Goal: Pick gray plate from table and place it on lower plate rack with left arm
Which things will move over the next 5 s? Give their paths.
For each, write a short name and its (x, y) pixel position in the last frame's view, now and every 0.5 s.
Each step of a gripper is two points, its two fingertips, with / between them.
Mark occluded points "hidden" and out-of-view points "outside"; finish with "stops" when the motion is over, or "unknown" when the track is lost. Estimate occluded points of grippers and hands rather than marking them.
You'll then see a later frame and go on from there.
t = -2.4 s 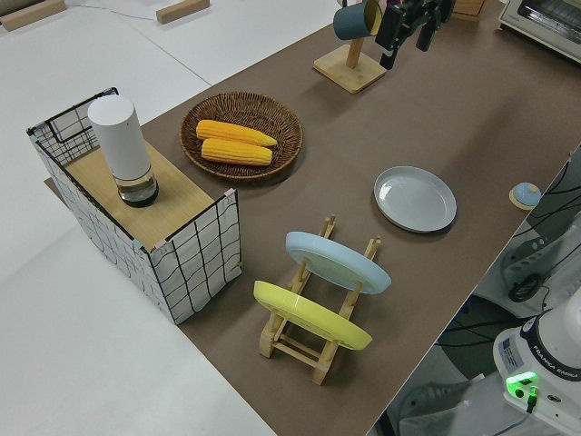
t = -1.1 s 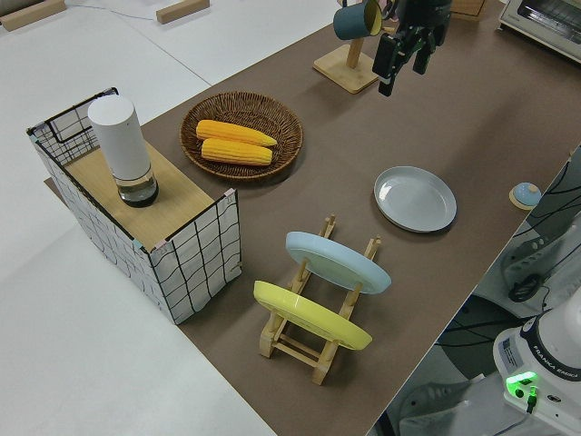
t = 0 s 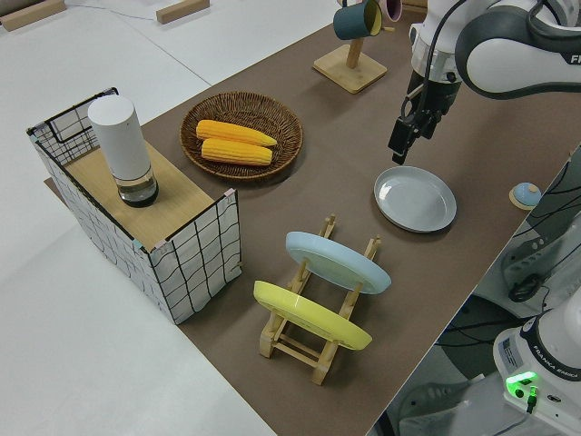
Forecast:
gray plate: (415, 199) (415, 199) (415, 199) (415, 199) (415, 199) (414, 198) (414, 197) (415, 193) (418, 185) (421, 156) (434, 126)
black robot gripper: (398, 163)/(425, 137) (396, 191)/(422, 165) (392, 208)/(417, 181) (387, 222)/(411, 195) (383, 233)/(406, 207) (386, 230)/(402, 212) (390, 228)/(399, 218) (393, 219)/(398, 214) (396, 205)/(401, 199) (399, 175)/(404, 170) (411, 145)/(416, 140)

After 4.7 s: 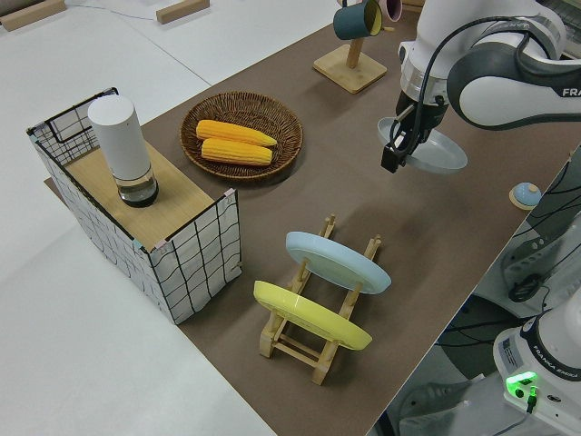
gray plate: (422, 145) (440, 116) (457, 87) (455, 86) (449, 95) (436, 121) (423, 146) (408, 169) (392, 185) (378, 199) (372, 207)
black robot gripper: (400, 164)/(405, 159) (417, 136)/(421, 130) (434, 107)/(438, 102) (433, 99)/(437, 94) (428, 101)/(433, 96) (422, 123)/(425, 118) (415, 145)/(418, 140) (403, 165)/(406, 159) (388, 180)/(391, 174) (377, 192)/(380, 187) (372, 202)/(375, 196)

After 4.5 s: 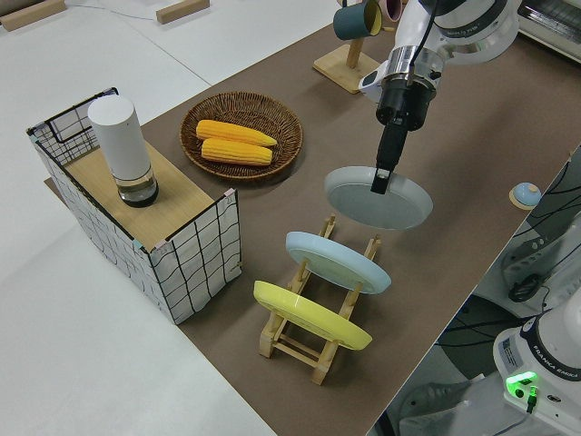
gray plate: (379, 198) (373, 207) (367, 215) (367, 216) (367, 216) (368, 212) stops
black robot gripper: (378, 192)/(380, 186) (373, 201)/(375, 196) (368, 211)/(370, 205) (368, 211)/(371, 206) (369, 211)/(371, 206) (370, 207)/(373, 202) (369, 206)/(371, 201) (367, 206)/(369, 201) stops

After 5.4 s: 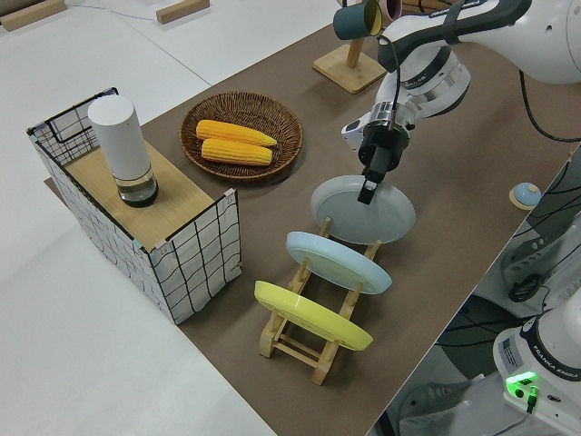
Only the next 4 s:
gray plate: (363, 210) (360, 208) (359, 213) (358, 219) stops
black robot gripper: (364, 202)/(367, 196) (365, 196)/(370, 187) (361, 177)/(367, 165) (358, 158)/(364, 143) (360, 133)/(368, 116) (378, 90)/(394, 76) (389, 60)/(412, 48) (389, 50)/(419, 35) (389, 40)/(426, 22)

